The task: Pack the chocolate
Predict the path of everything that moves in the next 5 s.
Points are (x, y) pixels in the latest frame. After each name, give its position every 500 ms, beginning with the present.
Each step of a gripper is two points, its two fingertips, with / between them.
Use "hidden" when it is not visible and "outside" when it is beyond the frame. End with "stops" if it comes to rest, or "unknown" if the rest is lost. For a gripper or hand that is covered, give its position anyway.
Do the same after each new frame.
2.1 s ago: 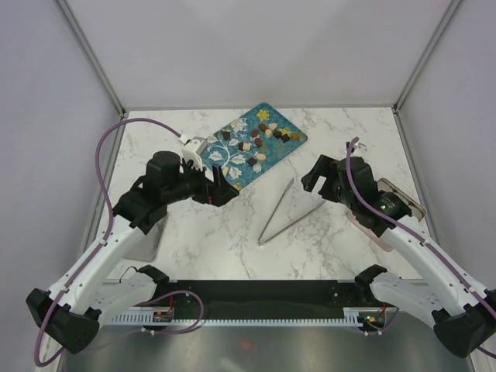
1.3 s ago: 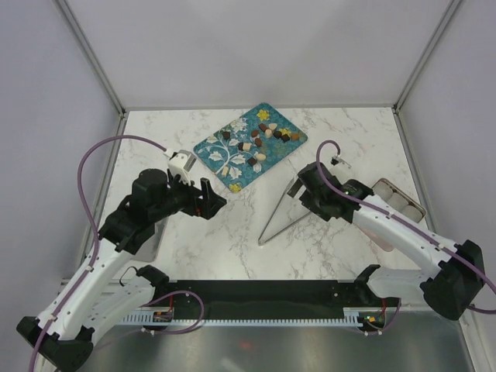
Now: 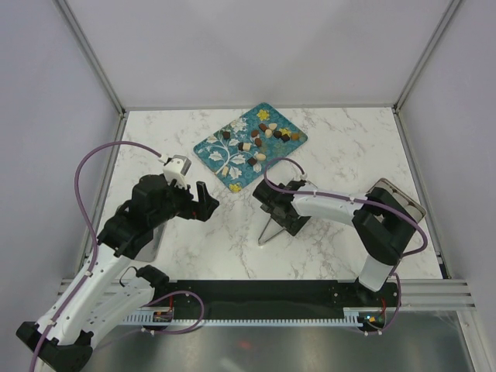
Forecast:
metal tongs: (285, 216) (284, 216) (283, 215) (287, 210) (302, 197) (293, 175) (276, 156) (269, 165) (269, 172) (268, 176) (275, 174)
robot's right gripper: (272, 212)/(291, 228) (275, 210)/(293, 226) (275, 212)/(293, 226) (284, 213)/(302, 222) (292, 199)/(312, 200) (282, 175)/(297, 170) (269, 162)/(279, 158) (264, 167)/(273, 163) (266, 176)/(274, 172) (262, 180)/(271, 176) (263, 179)/(269, 177)

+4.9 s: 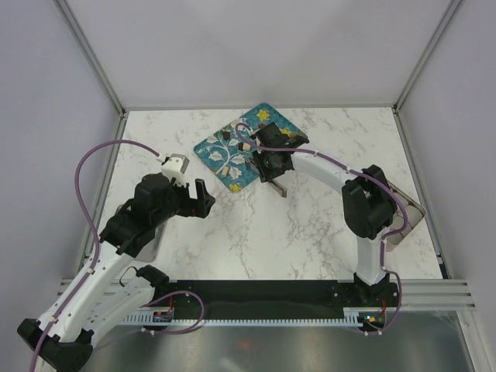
metal tongs: (267, 177) (295, 164) (362, 182) (379, 197) (382, 199) (381, 197) (382, 185) (339, 171) (259, 170) (242, 172) (234, 178)
dark square chocolate: (252, 161) hidden hidden hidden hidden hidden hidden hidden hidden (381, 192) (381, 192)
robot's right gripper: (263, 180)/(269, 178) (292, 164)/(298, 163) (363, 184)/(371, 186) (379, 201)/(386, 204) (377, 198)/(384, 201) (376, 198)/(385, 202) (376, 194)/(387, 199) (337, 169)/(348, 171) (247, 176)/(259, 175) (231, 179)/(242, 178) (227, 182)/(239, 182)

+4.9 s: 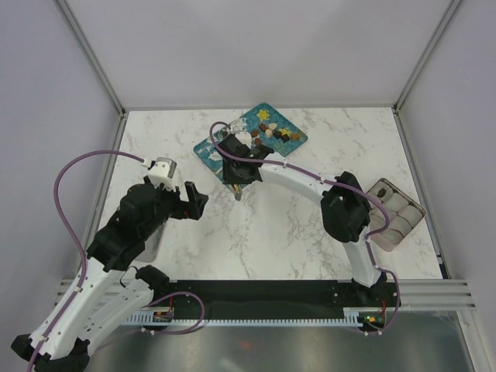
metal tongs: (234, 176) (233, 184) (239, 183) (280, 182) (349, 188) (385, 202) (390, 209) (390, 207) (390, 206) (373, 181) (322, 163)
robot's right gripper: (228, 181)/(239, 180) (227, 185)/(236, 185) (230, 188)/(236, 188) (274, 176)/(280, 176) (349, 186)/(355, 188) (384, 208)/(390, 212) (388, 210)/(394, 214) (386, 206)/(393, 210) (386, 207)/(395, 213) (377, 178)/(387, 183) (316, 164)/(327, 164)

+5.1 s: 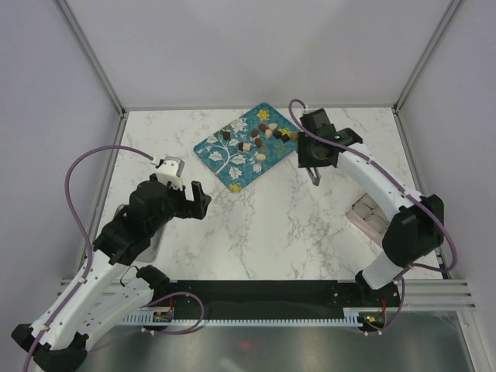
metal tongs: (310, 160) (282, 163) (272, 164) (271, 166) (271, 168) (273, 168) (277, 165) (295, 163) (350, 171) (384, 191) (394, 203)
robot's right gripper: (302, 164)/(314, 163) (267, 171)/(280, 166) (265, 170)/(277, 164) (264, 171)/(276, 165) (264, 171)/(273, 167) (268, 172)/(277, 168) (273, 169)/(281, 167) (285, 166)/(293, 164) (345, 174)/(354, 175) (387, 195)/(396, 199) (399, 209)/(409, 214)

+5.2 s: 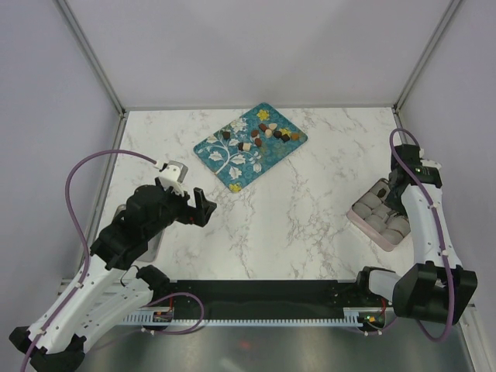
metal tongs: (398, 207) (396, 208) (398, 202) (357, 159) (311, 143) (308, 145) (305, 146) (303, 145) (305, 150) (321, 162) (350, 183)
robot's left gripper: (190, 196)/(215, 204) (190, 196)/(215, 204) (190, 196)/(215, 204) (187, 194)/(213, 201) (183, 193)/(209, 199) (183, 193)/(209, 198) (182, 193)/(209, 198) (181, 192)/(208, 197) (181, 192)/(208, 197) (182, 193)/(208, 198) (185, 194)/(210, 200)
robot's right gripper: (397, 211)/(406, 216) (396, 214)/(407, 220) (395, 206)/(407, 213) (340, 158)/(353, 160) (304, 148)/(316, 147) (301, 149)/(313, 147) (300, 151)/(311, 149) (299, 149)/(308, 147) (297, 156)/(305, 154) (313, 164)/(322, 164) (365, 188)/(376, 191)

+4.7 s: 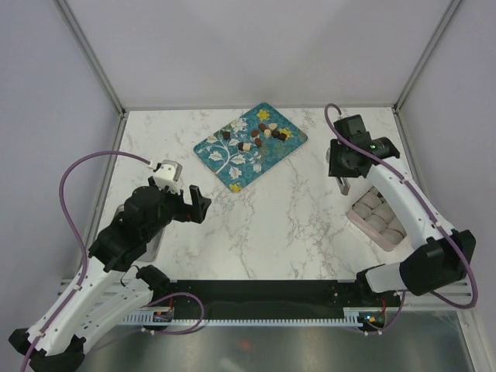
metal tongs: (338, 171) (358, 190) (373, 204) (373, 204) (373, 198) (333, 168) (293, 143) (290, 146) (290, 150) (291, 154) (296, 158)
robot's right gripper: (333, 173)/(343, 174) (367, 200)/(377, 203) (366, 209)/(377, 213) (365, 207)/(376, 211) (365, 204)/(378, 209) (328, 162)/(341, 163) (286, 148)/(298, 144) (285, 153)/(297, 149) (286, 155)/(298, 152) (287, 156)/(297, 154) (293, 162)/(301, 161)

